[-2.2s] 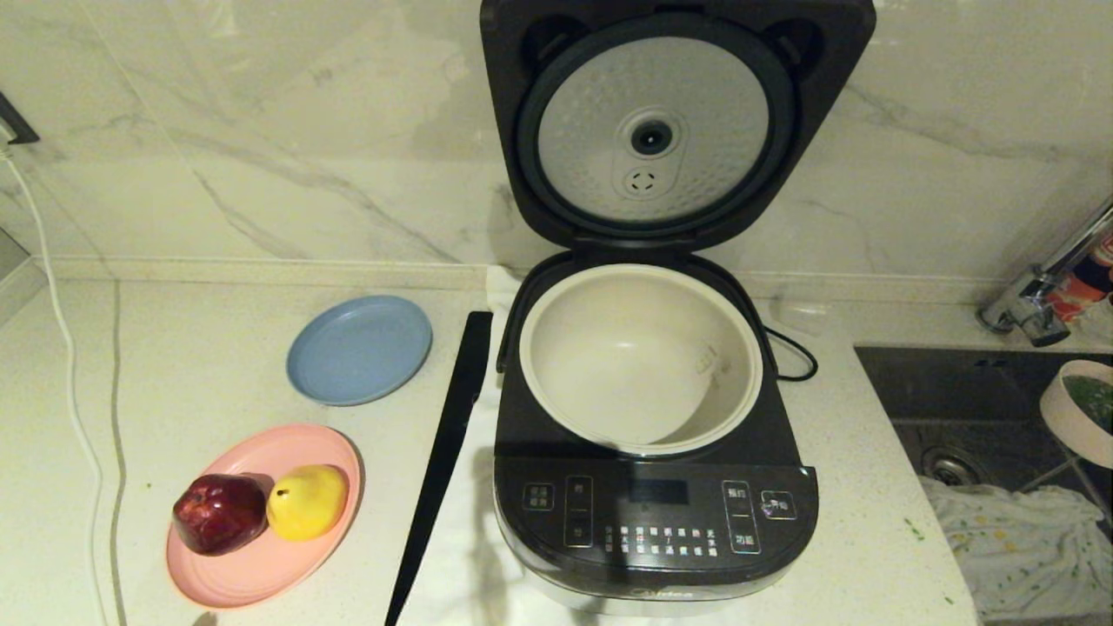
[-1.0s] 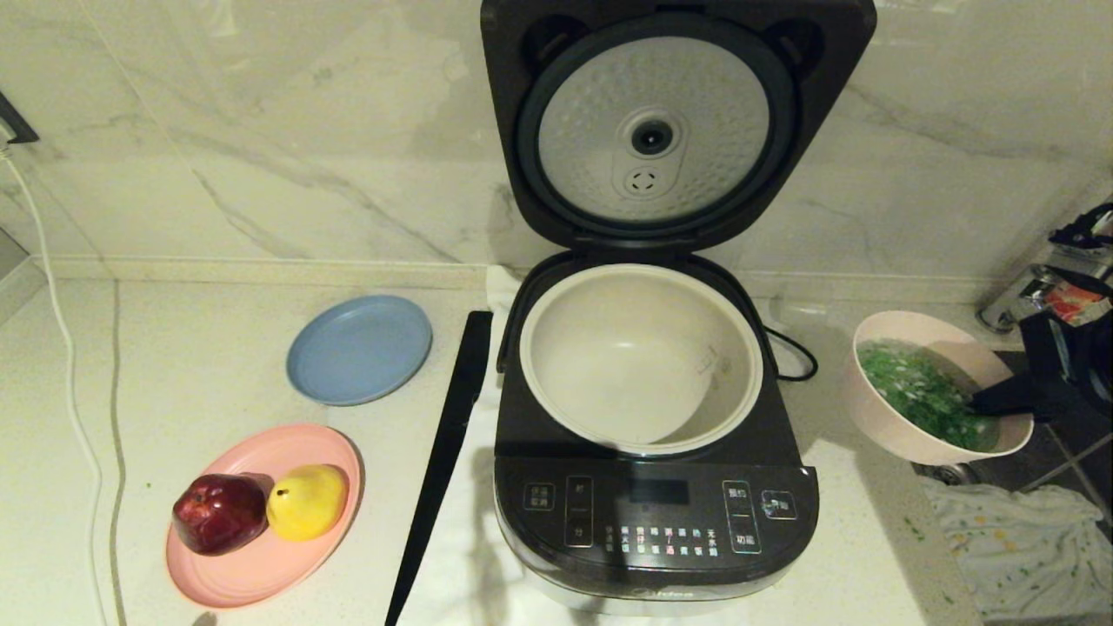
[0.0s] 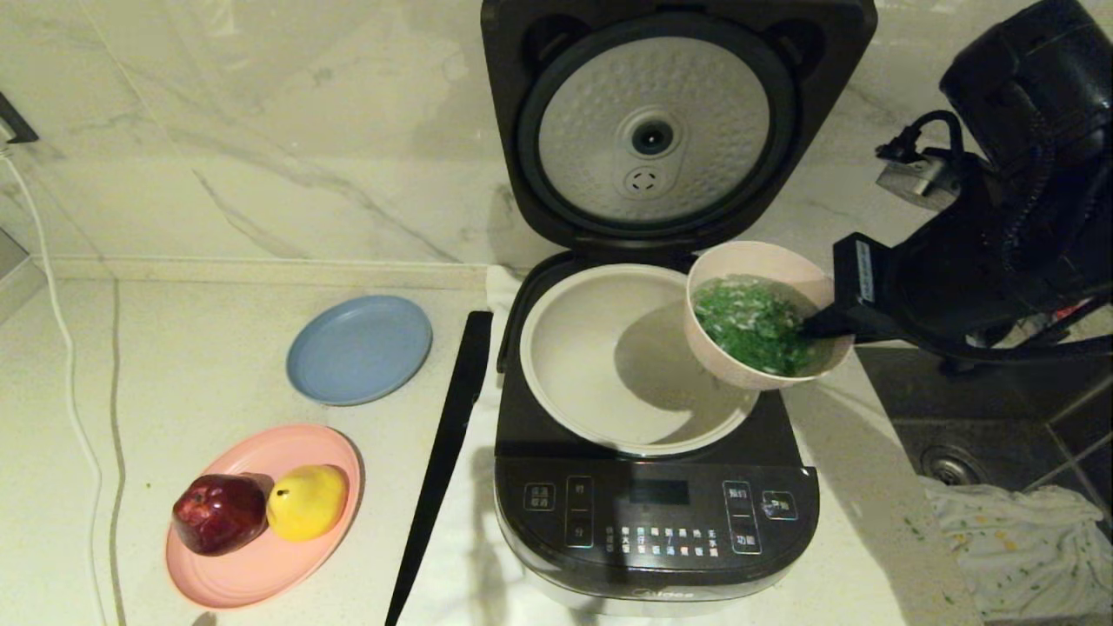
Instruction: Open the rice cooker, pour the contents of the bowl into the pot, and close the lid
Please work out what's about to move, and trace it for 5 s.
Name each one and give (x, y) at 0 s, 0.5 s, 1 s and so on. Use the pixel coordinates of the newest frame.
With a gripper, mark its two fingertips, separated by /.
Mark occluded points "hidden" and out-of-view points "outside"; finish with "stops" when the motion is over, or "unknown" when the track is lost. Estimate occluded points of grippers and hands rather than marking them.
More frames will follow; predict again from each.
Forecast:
pink bowl: (765, 317) (698, 288) (659, 270) (663, 266) (668, 262) (662, 251) (651, 240) (649, 239) stops
robot's right gripper: (790, 329)/(793, 331) (710, 301)/(713, 302) (682, 274)/(685, 275) (695, 274)/(698, 275) (701, 250)/(704, 250) (698, 224)/(701, 224) (691, 212)/(694, 212) (689, 213)/(692, 213) (691, 207)/(695, 207) (693, 210)/(696, 209) (686, 216)/(689, 216)

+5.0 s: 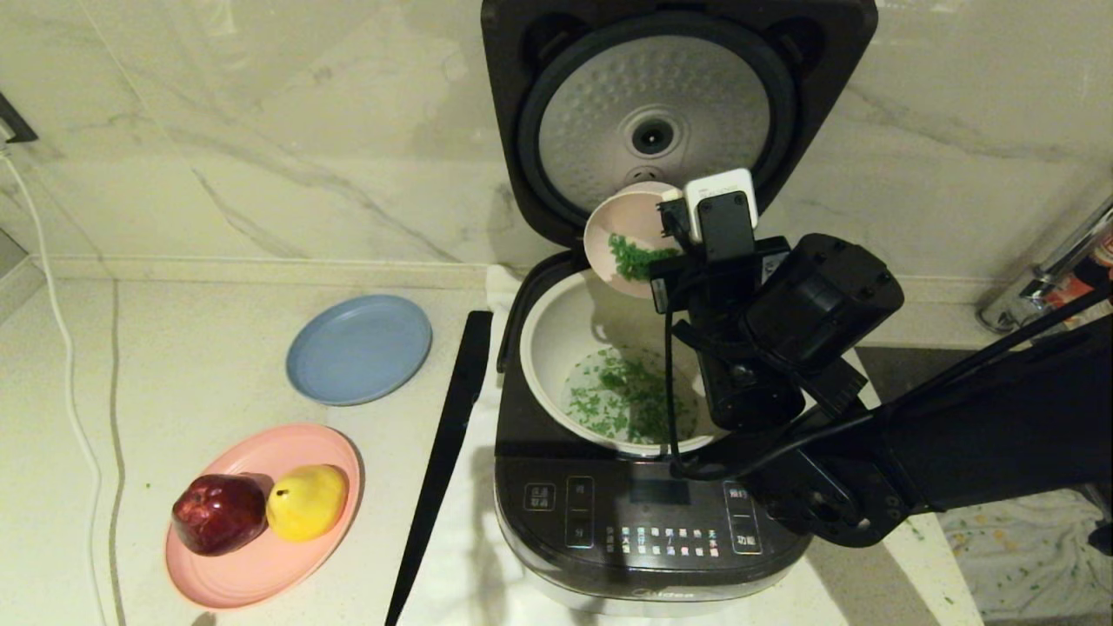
pink bowl: (642, 240) (659, 224) (677, 228) (727, 270) (889, 305) (1038, 351) (1104, 443) hidden hidden hidden hidden
robot's right gripper: (686, 216)/(689, 216) (707, 197)/(710, 196) (723, 195)/(727, 195) (747, 284)/(750, 284) (909, 314)/(912, 315) outside outside outside outside outside outside

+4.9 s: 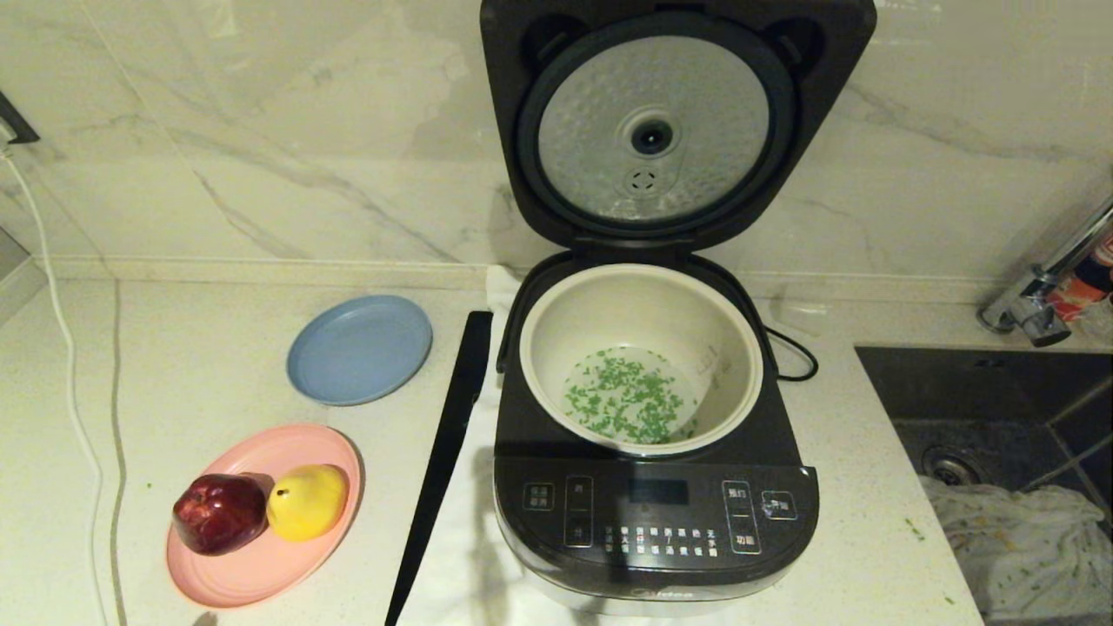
pink bowl: hidden hidden hidden hidden hidden hidden hidden (1064, 417) (1003, 426) (918, 387) (811, 323)
robot's right gripper: outside outside outside outside outside outside outside (1089, 449)/(1092, 451) (1021, 456)/(1024, 459) (943, 415)/(946, 417) (827, 331)/(830, 332)

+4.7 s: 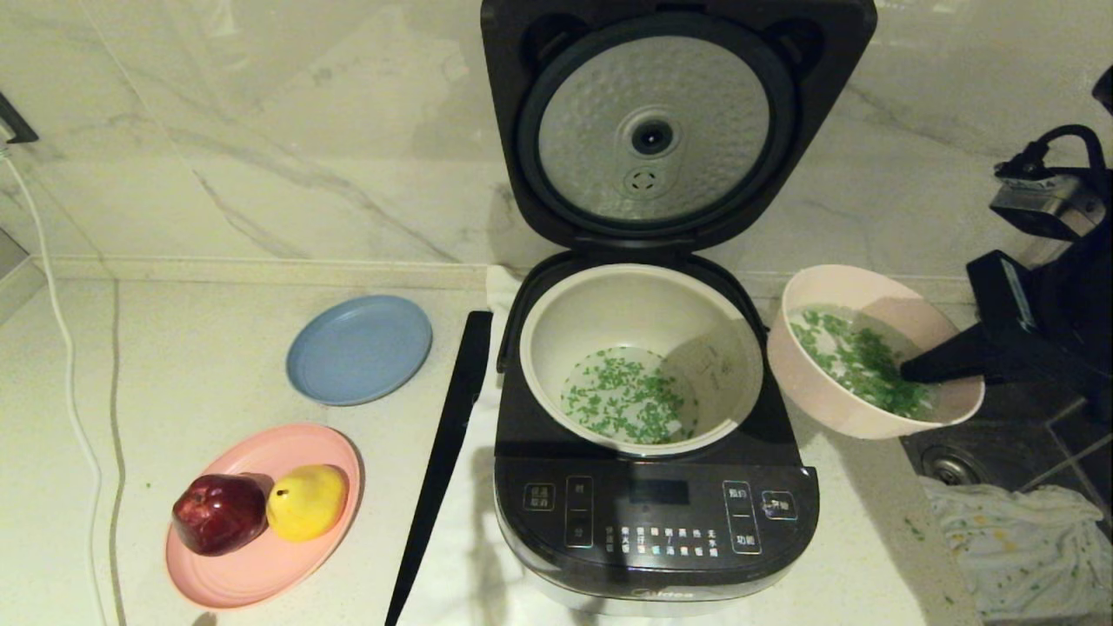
pink bowl: (871, 353) (758, 296) (681, 256) (666, 255) (665, 266) (669, 253) (664, 239) (658, 237) (657, 240) (653, 244) (648, 230)
robot's right gripper: (891, 370)/(894, 371) (777, 299)/(780, 300) (708, 267)/(711, 269) (706, 266)/(709, 267) (701, 269)/(703, 270) (711, 237)/(714, 237) (711, 213)/(714, 213) (703, 217)/(706, 216) (698, 226)/(701, 225) (696, 229)/(699, 228) (694, 209)/(698, 209)

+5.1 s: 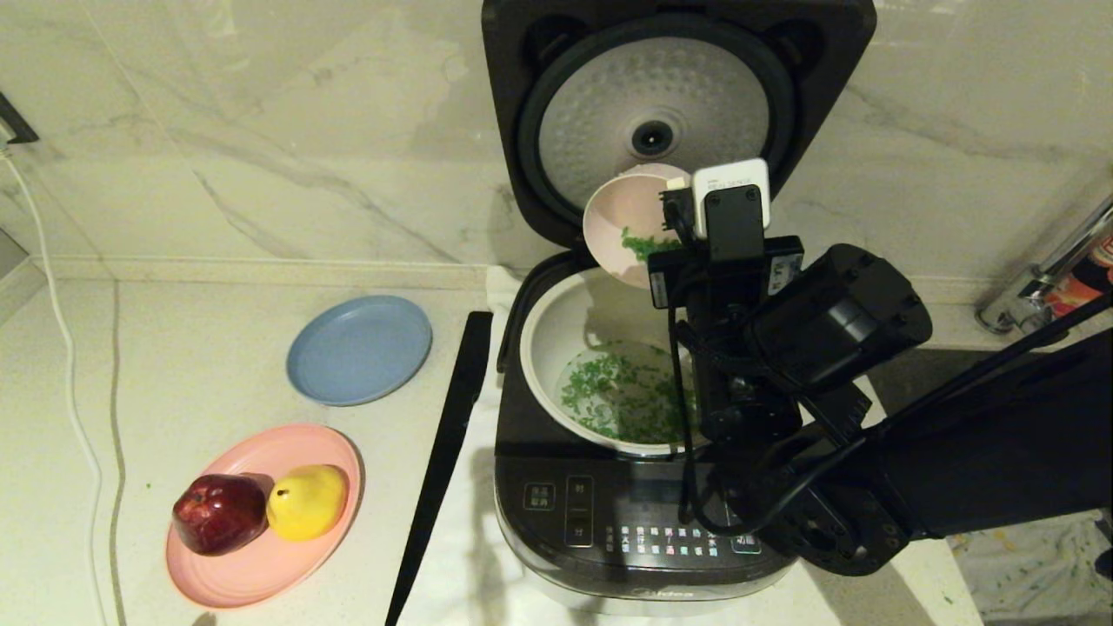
pink bowl: (647, 228) (652, 229) (652, 236) (652, 243) (651, 246) (685, 227) (766, 249) (908, 321) (1073, 353) hidden hidden
robot's right gripper: (694, 209)/(698, 208) (703, 209)/(707, 208) (706, 220)/(710, 220) (695, 247)/(698, 247) (693, 243)/(696, 243) (735, 212)/(739, 212) (785, 204)/(789, 204) (934, 326)/(937, 327) outside outside outside

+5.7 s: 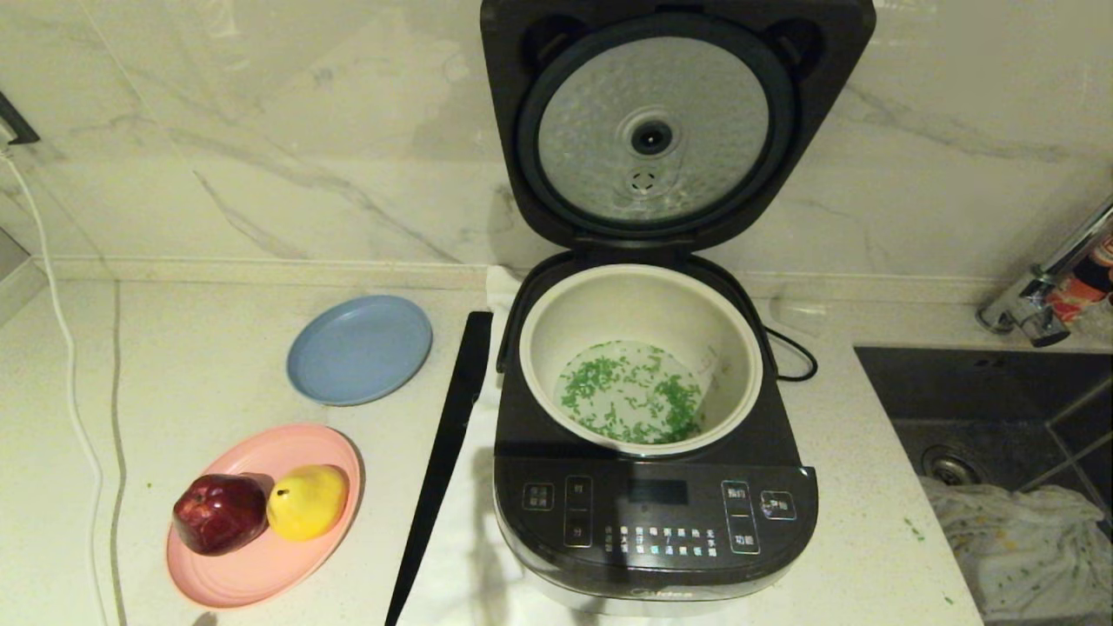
pink bowl: hidden hidden hidden hidden hidden hidden hidden (1096, 433) (1017, 442) (952, 463) (890, 398)
robot's right gripper: outside outside outside outside outside outside outside outside (1034, 472)/(1037, 475) (972, 486)/(975, 488) (898, 400)/(901, 402)

